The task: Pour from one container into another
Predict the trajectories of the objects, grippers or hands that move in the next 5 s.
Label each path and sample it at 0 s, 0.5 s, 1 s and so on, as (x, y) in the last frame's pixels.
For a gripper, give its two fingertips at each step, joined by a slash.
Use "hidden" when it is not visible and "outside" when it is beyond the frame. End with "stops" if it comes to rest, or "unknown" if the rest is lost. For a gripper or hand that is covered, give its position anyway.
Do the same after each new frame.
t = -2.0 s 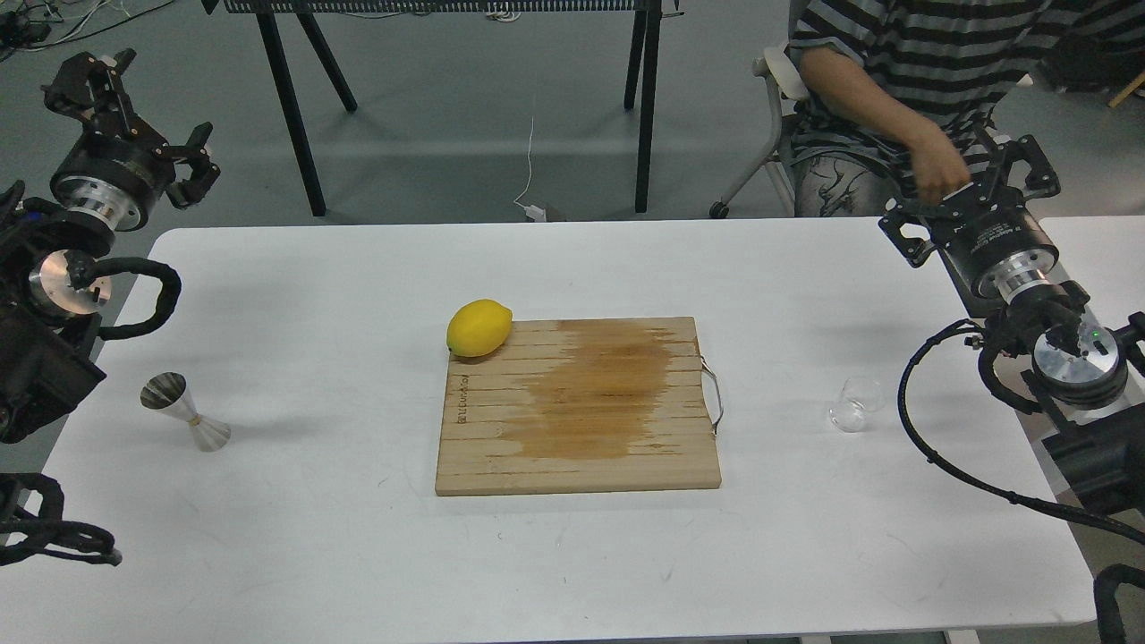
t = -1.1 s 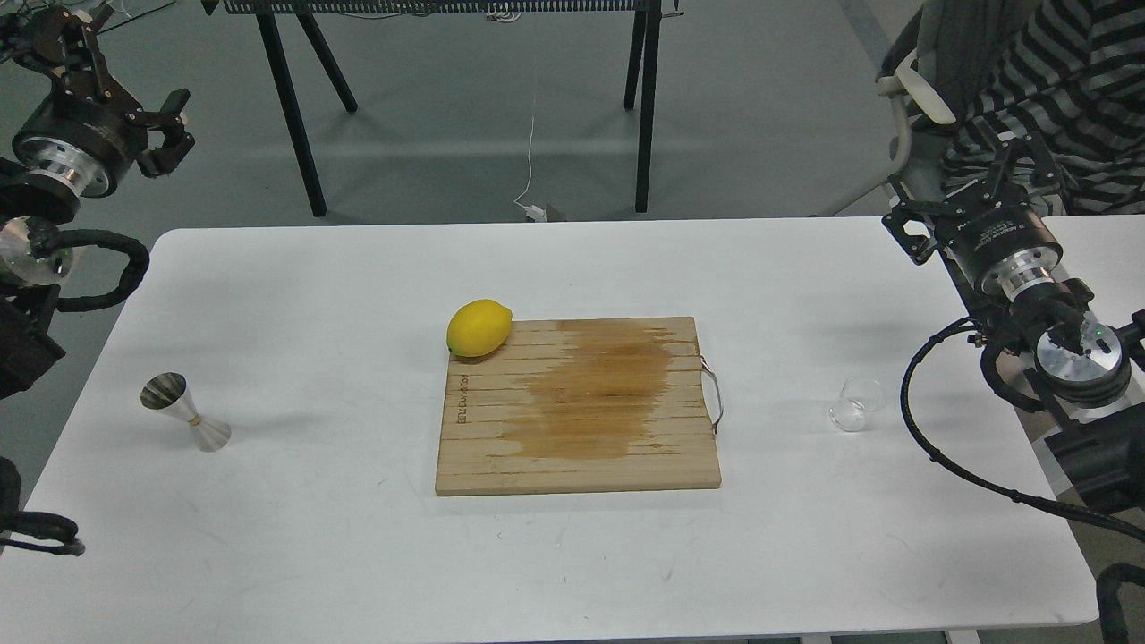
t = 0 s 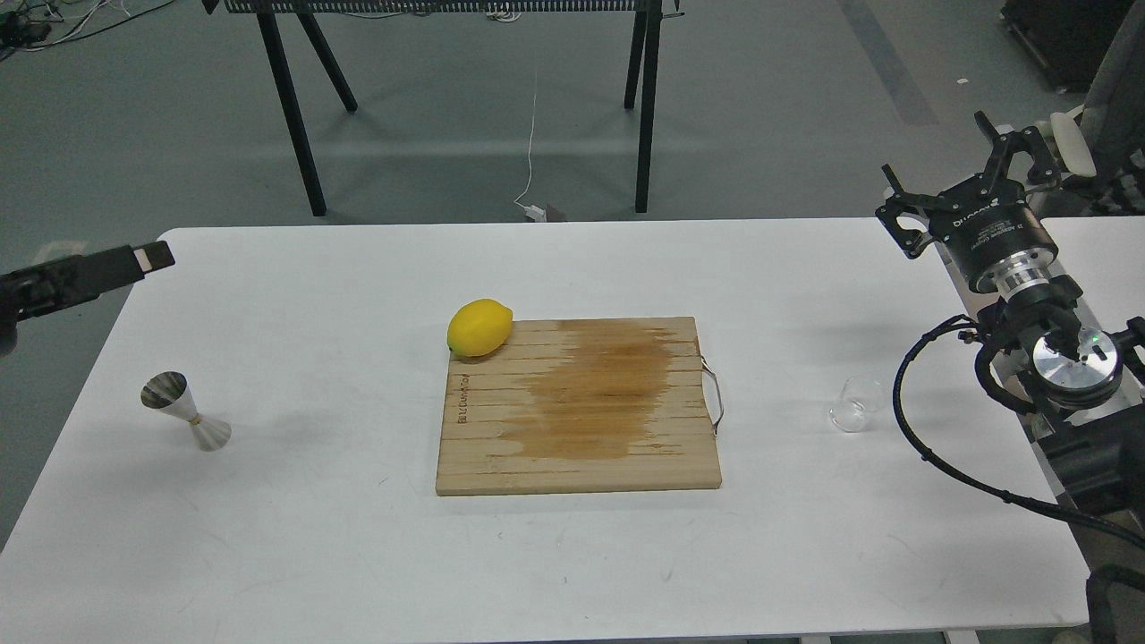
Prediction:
steel jigger: (184, 410) (184, 410) (184, 410) (184, 410) (184, 410) (184, 410) (184, 410) (183, 409) (168, 403) (172, 323) (333, 274)
robot's left gripper: (165, 251)/(103, 269) (127, 377)/(43, 357) (161, 412)/(82, 396) (202, 427)/(129, 413) (228, 429)/(159, 429) (232, 422)/(164, 425) (216, 416)/(159, 420) (208, 406)/(174, 408) (190, 408)/(188, 408) (198, 312)/(196, 312) (360, 162)/(359, 161)
robot's right gripper: (979, 116)/(893, 164) (983, 113)/(897, 161) (981, 123)/(897, 170) (981, 129)/(898, 175) (984, 118)/(900, 167) (982, 118)/(898, 167) (969, 119)/(888, 170) (968, 120)/(888, 171) (968, 120)/(887, 171) (978, 107)/(895, 158) (1013, 116)/(927, 162)

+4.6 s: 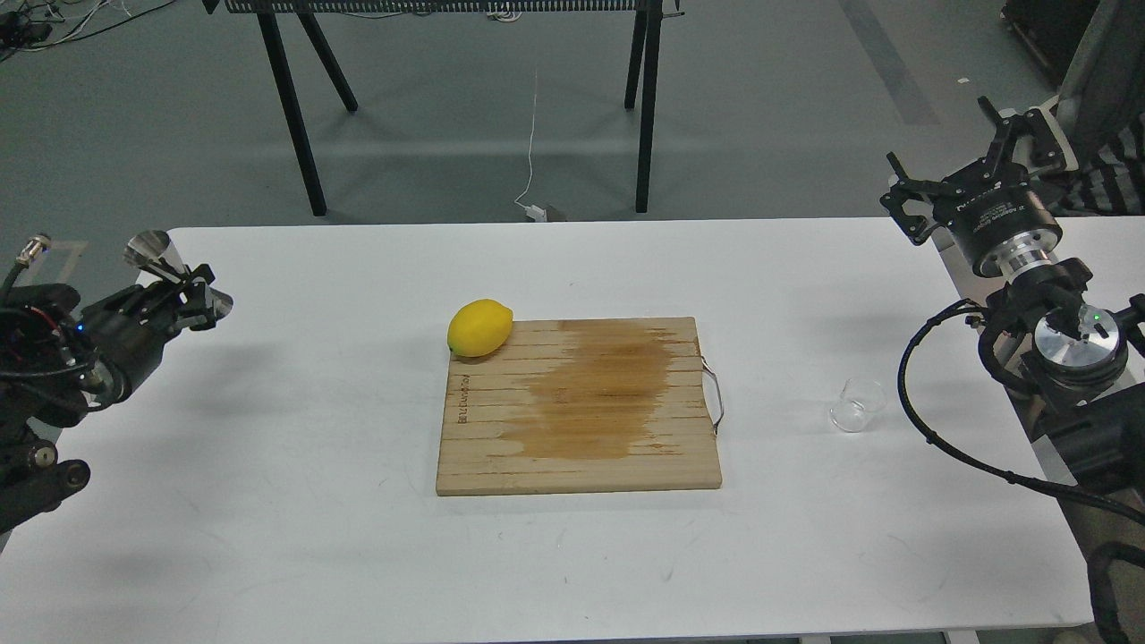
steel jigger: (175, 274) (378, 274) (540, 293) (590, 344) (619, 364) (619, 369) (610, 373) (601, 377) stops
robot's left gripper: (205, 263)/(203, 263) (412, 181)/(410, 180) (555, 304)/(554, 303) (602, 360)/(600, 359) (649, 377)/(648, 375) (622, 388)/(612, 377) (637, 408)/(596, 362) (641, 404)/(596, 352) (641, 407)/(597, 355) (597, 398)/(553, 348) (550, 393)/(505, 346)
robot's right gripper: (984, 101)/(899, 151) (1021, 117)/(934, 163) stops

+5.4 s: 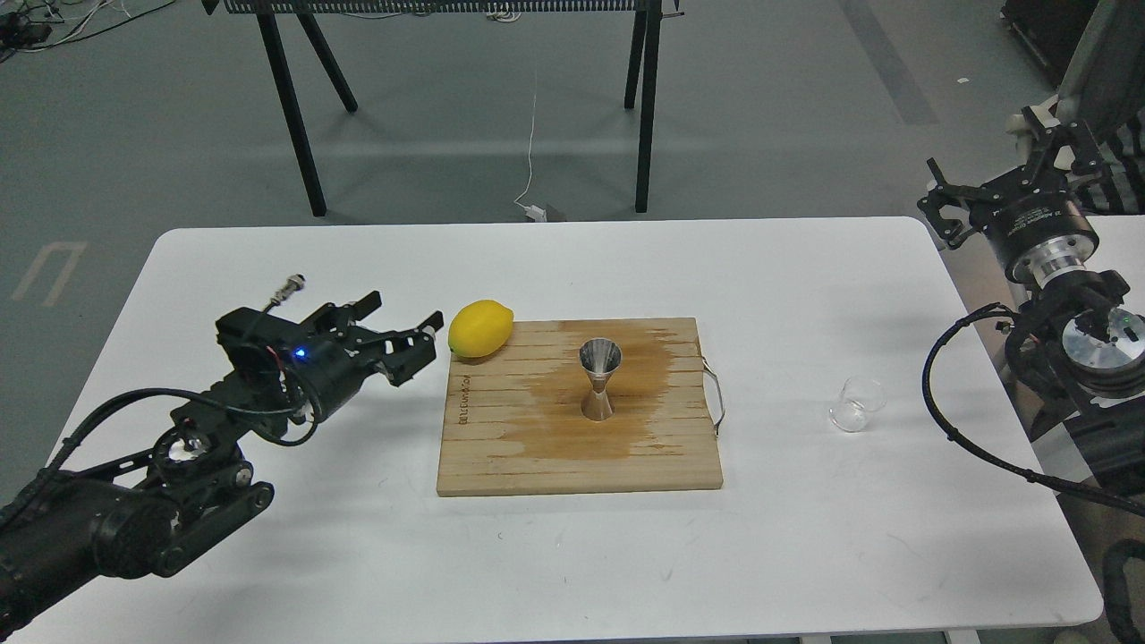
robot's left gripper: (454, 337)/(398, 311) (293, 155)/(278, 208) (191, 90)/(242, 161) (167, 70)/(226, 143) (157, 65)/(217, 138) (130, 46)/(193, 122) (105, 40)/(171, 117) (90, 36)/(157, 114) (82, 29)/(150, 108) (69, 25)/(139, 105) (59, 22)/(131, 103)
robot's right gripper: (1026, 112)/(938, 158) (1023, 107)/(935, 155) (1017, 82)/(933, 146) (1064, 193)/(967, 251) (1009, 346)/(921, 367) (936, 412)/(858, 420) (902, 418)/(828, 422) (879, 409)/(816, 414) (871, 402)/(823, 406) (870, 397)/(829, 401) (857, 391)/(842, 393)

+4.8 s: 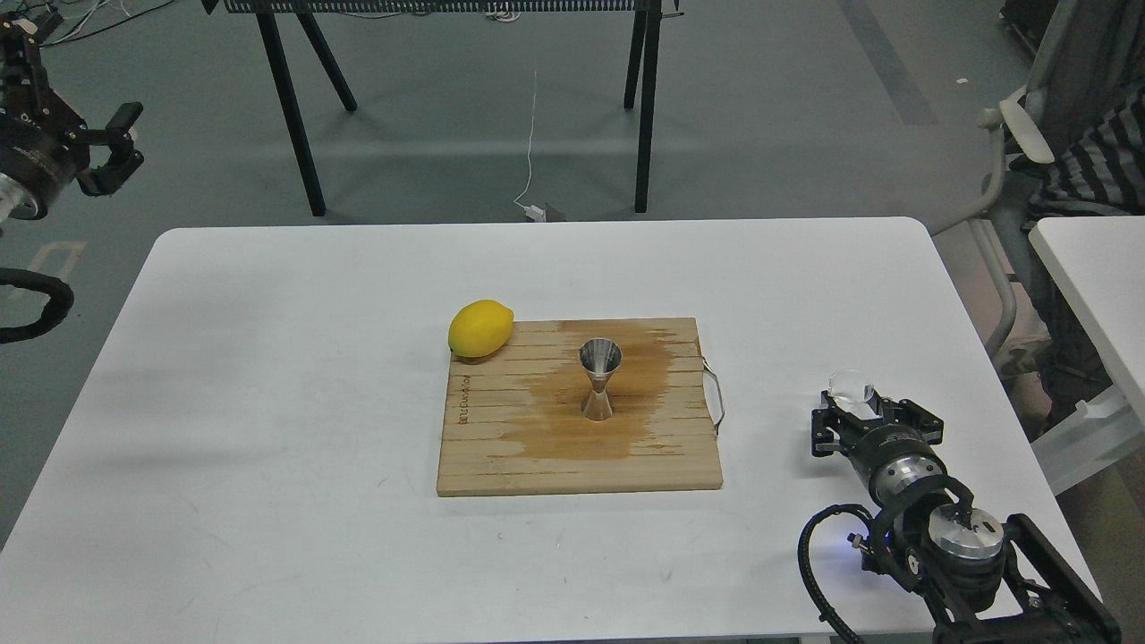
small clear glass cup: (848, 397) (839, 354) (777, 276) (732, 277) (687, 279) (649, 288) (638, 309) (632, 315) stops
robot's left gripper: (60, 22)/(131, 103) (60, 22)/(131, 103) (46, 18)/(119, 99) (40, 17)/(113, 98) (23, 12)/(98, 94) (15, 8)/(91, 91) (12, 8)/(88, 92) outside/(75, 88) outside/(71, 86) stops
robot's right gripper: (857, 391)/(841, 393) (845, 348)/(830, 349) (783, 267)/(767, 272) (715, 242)/(700, 250) (679, 241)/(666, 254) (657, 267)/(646, 281) (645, 286)/(636, 300) (633, 301)/(627, 316) (630, 294)/(624, 309) (627, 288)/(624, 303) (632, 286)/(631, 301)

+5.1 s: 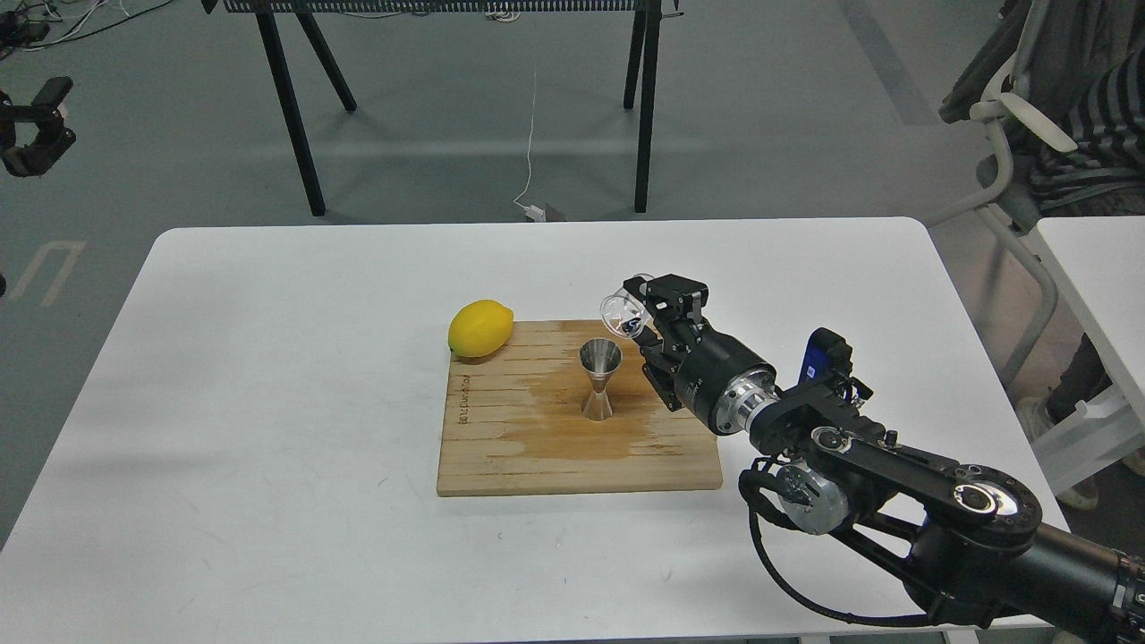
small clear glass cup: (630, 308) (628, 309) (624, 310) (619, 305) (617, 302) (601, 302) (592, 306) (635, 259) (678, 211) (753, 160) (881, 260)
robot's left gripper: outside/(60, 78) outside/(54, 76) outside/(50, 75) outside/(42, 73) outside/(37, 71) outside/(34, 69) outside/(34, 69) outside/(33, 68) outside/(31, 67) outside/(20, 55) outside/(18, 49)
robot's right gripper: (629, 292)/(629, 306) (627, 290)/(628, 304) (625, 294)/(627, 307) (614, 294)/(616, 306) (615, 286)/(617, 299) (598, 290)/(601, 302) (587, 297)/(592, 307) (588, 295)/(594, 304) (603, 269)/(609, 279) (766, 139)/(753, 156) (937, 243)/(918, 249)

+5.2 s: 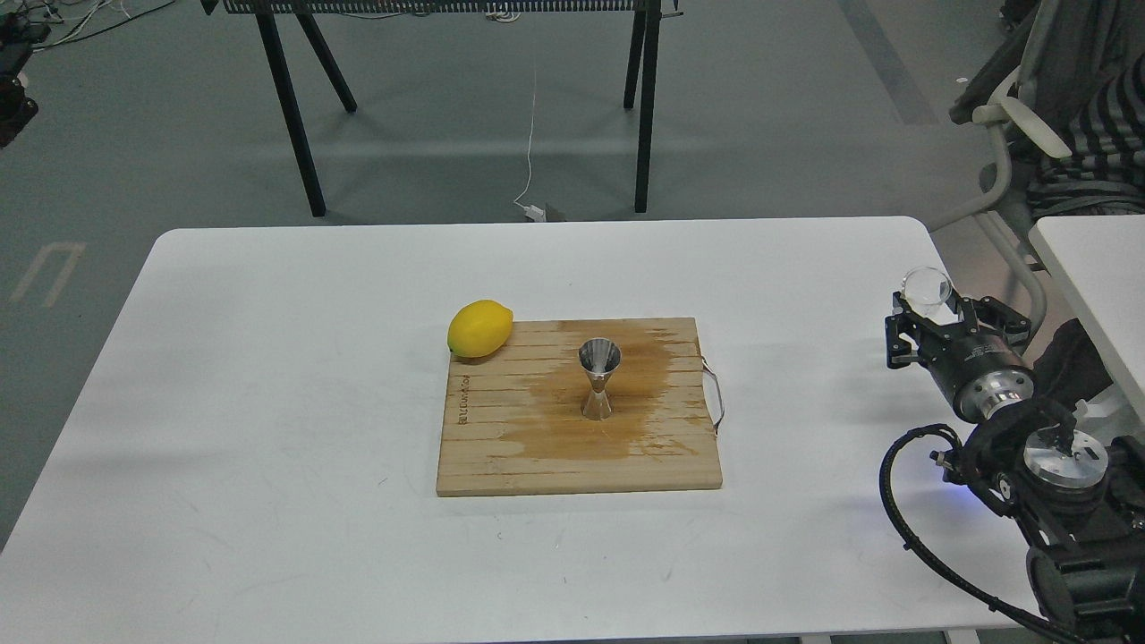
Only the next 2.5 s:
small clear glass cup: (927, 297) (898, 336) (870, 359) (858, 373) stops
robot's left gripper: outside/(20, 45) outside/(23, 44) outside/(20, 42) outside/(16, 39) outside/(10, 37) outside/(58, 64)
robot's right gripper: (932, 290)/(914, 293) (903, 350)/(882, 352) (878, 362)/(845, 363) (889, 368)/(821, 372) (898, 352)/(827, 358) (1000, 184)/(914, 221)

